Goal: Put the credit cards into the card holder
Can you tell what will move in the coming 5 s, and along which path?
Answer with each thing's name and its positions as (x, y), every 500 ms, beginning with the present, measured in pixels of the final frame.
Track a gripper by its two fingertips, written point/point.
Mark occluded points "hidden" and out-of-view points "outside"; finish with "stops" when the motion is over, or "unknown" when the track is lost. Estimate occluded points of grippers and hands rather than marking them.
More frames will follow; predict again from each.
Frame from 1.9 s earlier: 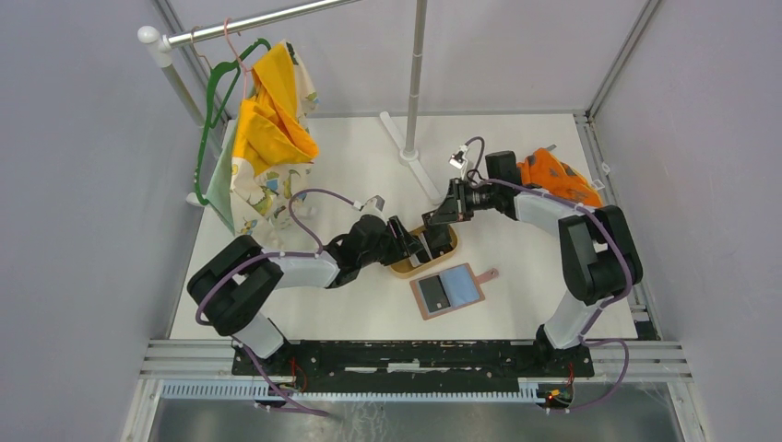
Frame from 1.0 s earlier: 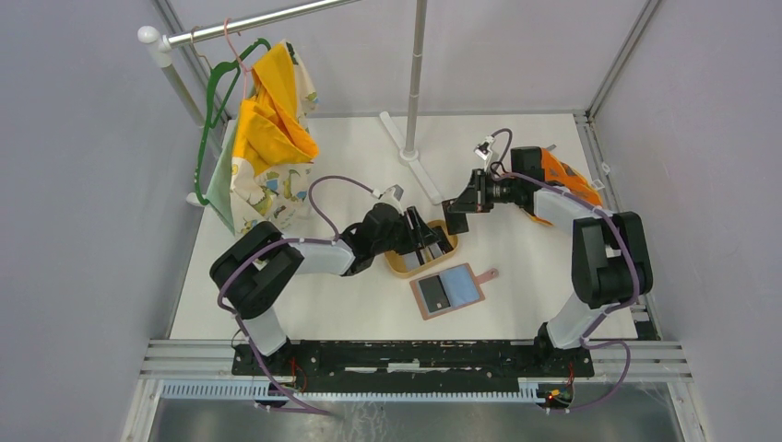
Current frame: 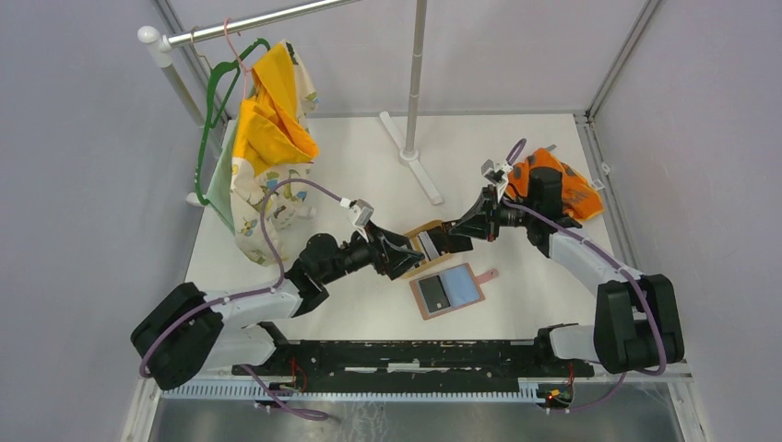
black credit card: (458, 241) (450, 251) (441, 255) (433, 253) (426, 252) (423, 255) (409, 260) (402, 265) (398, 267) (400, 273) (414, 280)
oval wooden tray: (423, 249) (423, 249) (423, 249) (423, 249) (423, 249) (423, 249) (423, 249) (423, 247) (429, 241) (445, 230) (456, 227)
gold credit card: (419, 252) hidden hidden hidden hidden hidden (419, 252) (418, 250) (424, 244) (440, 232) (451, 228)
robot's left gripper: (409, 239)/(424, 254) (436, 254)/(443, 263) (446, 262)/(446, 262) (432, 257)/(432, 257) (423, 252)/(427, 258) (419, 250)/(419, 250) (402, 256)/(402, 256) (395, 262)/(395, 262) (391, 263)/(391, 263) (393, 270)/(393, 270) (409, 275)/(409, 275)
robot's right gripper: (449, 230)/(449, 230) (436, 244)/(436, 244) (435, 251)/(433, 238) (438, 258)/(433, 241) (430, 260)/(430, 260) (429, 261)/(429, 261) (447, 242)/(454, 220) (445, 228)/(457, 217) (451, 216)/(452, 215) (480, 211)/(480, 211) (487, 205)/(502, 197)

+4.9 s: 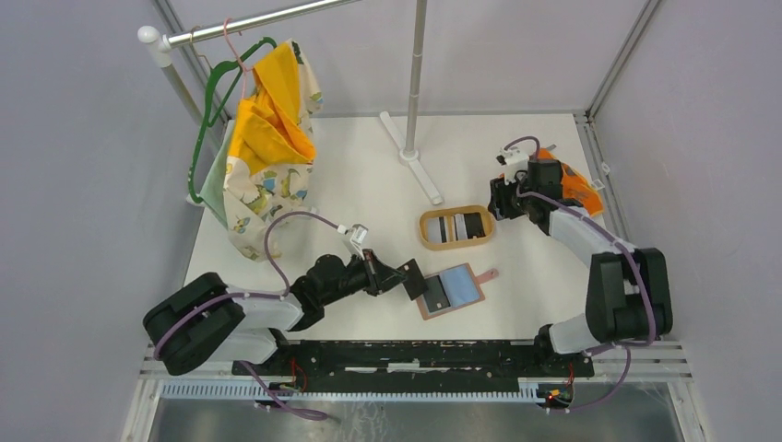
black credit card: (413, 280) (425, 283) (436, 289) (437, 290) (438, 290) (441, 292) (443, 292) (445, 292) (448, 291) stops
robot's left gripper: (407, 275)/(407, 275) (421, 280)/(421, 280) (430, 285)/(430, 285) (432, 286)/(432, 286) (433, 286)/(433, 286) (433, 288)/(433, 288) (436, 287)/(436, 287) (438, 290)/(438, 290) (441, 288)/(441, 288) stops
robot's right gripper: (489, 208)/(502, 202) (474, 290)/(467, 258) (471, 304)/(460, 282) (474, 298)/(465, 279) (475, 299)/(466, 280) (475, 299)/(467, 281) (475, 299)/(467, 281) (475, 299)/(467, 281) (475, 299)/(467, 281) (474, 299)/(466, 280) (445, 299)/(444, 296)

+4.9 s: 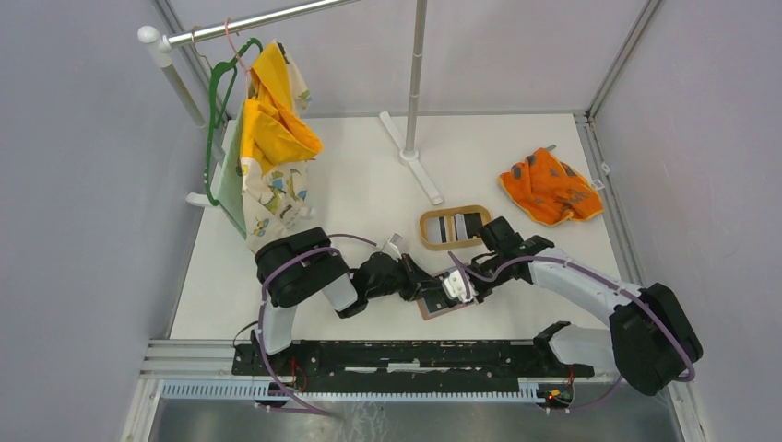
robot's left gripper: (444, 286)/(444, 286) (444, 287)/(444, 286) (443, 285)/(444, 283) (442, 283)/(444, 281) (439, 282)/(443, 278) (405, 242)/(421, 246) (393, 260)/(414, 263) (421, 278)/(430, 281) (446, 282)/(449, 283) stops
robot's right gripper: (451, 299)/(448, 293) (429, 301)/(429, 301) (433, 293)/(433, 293) (444, 285)/(444, 285) (451, 282)/(450, 278) (466, 272)/(466, 255) (467, 277)/(471, 267) (467, 276)/(473, 269) (468, 276)/(474, 271) stops

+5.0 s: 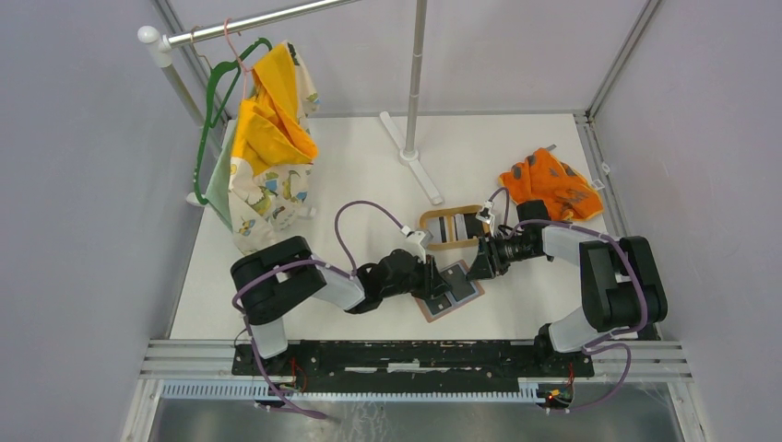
black credit card: (459, 282) (458, 283) (458, 283) (458, 283) (458, 283) (455, 282) (449, 275) (446, 274) hidden hidden hidden
robot's left gripper: (447, 285)/(451, 286) (433, 272)/(448, 276) (442, 277)/(446, 279) (445, 285)/(447, 286) (445, 286)/(449, 287) (442, 286)/(451, 288) (439, 281)/(453, 283) (439, 283)/(454, 285) (440, 282)/(454, 284) (435, 284)/(450, 287) (432, 284)/(448, 286)
robot's right gripper: (465, 277)/(468, 275) (463, 277)/(467, 274) (463, 278)/(467, 276) (462, 279)/(465, 277) (460, 277)/(463, 275) (458, 275)/(460, 274) (456, 276)/(457, 275) (450, 280)/(451, 279) (444, 279)/(442, 278) (440, 283)/(438, 282) (436, 287)/(433, 285)

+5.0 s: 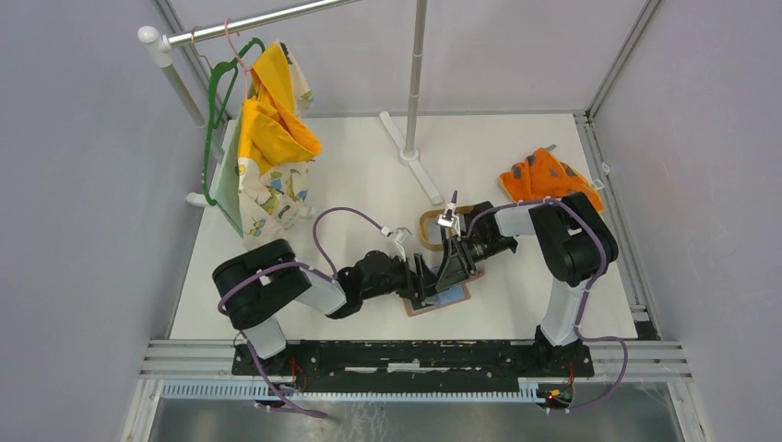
robot's left gripper: (431, 284)/(448, 286) (424, 284)/(440, 285) (398, 266)/(417, 270) (385, 245)/(413, 251) (396, 243)/(419, 245) (408, 234)/(429, 235) (416, 234)/(432, 234) (422, 235)/(431, 236) stops
robot's right gripper: (435, 288)/(432, 286) (436, 287)/(433, 284) (445, 264)/(446, 249) (446, 229)/(461, 202) (446, 226)/(468, 218) (446, 220)/(466, 218) (441, 221)/(457, 223) (438, 224)/(452, 227) (436, 221)/(445, 225) (431, 220)/(437, 222) (432, 226)/(441, 228)

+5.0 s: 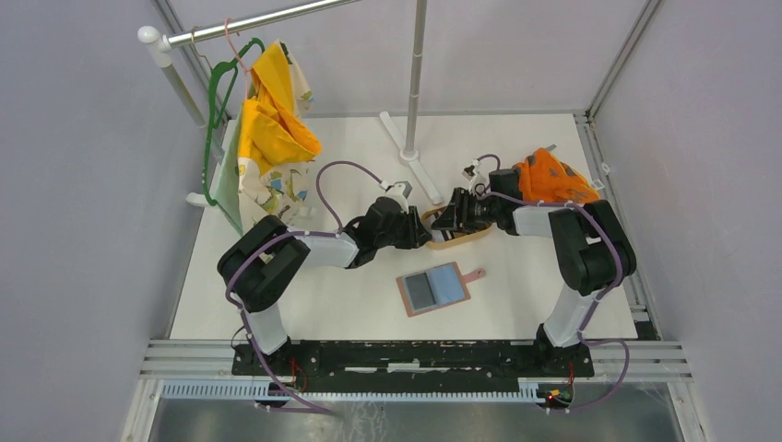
gold credit card: hidden hidden hidden hidden hidden (451, 226) (451, 225) (452, 223) (455, 220) (460, 215) (464, 208)
robot's left gripper: (424, 237)/(431, 237) (423, 237)/(434, 237) (421, 230)/(433, 231) (408, 236)/(420, 237) (404, 238)/(416, 239) (402, 239)/(415, 240) (402, 238)/(414, 239) (402, 238)/(414, 239) (401, 237)/(413, 238) (400, 238)/(411, 241) (396, 232)/(413, 241)
robot's right gripper: (432, 226)/(441, 228) (431, 224)/(439, 224) (436, 223)/(443, 224) (430, 227)/(438, 225) (431, 230)/(434, 229) (438, 228)/(440, 228) (440, 226)/(442, 226) (445, 224)/(447, 224) (451, 222)/(452, 222) (462, 215)/(462, 215) (463, 213)/(463, 213)

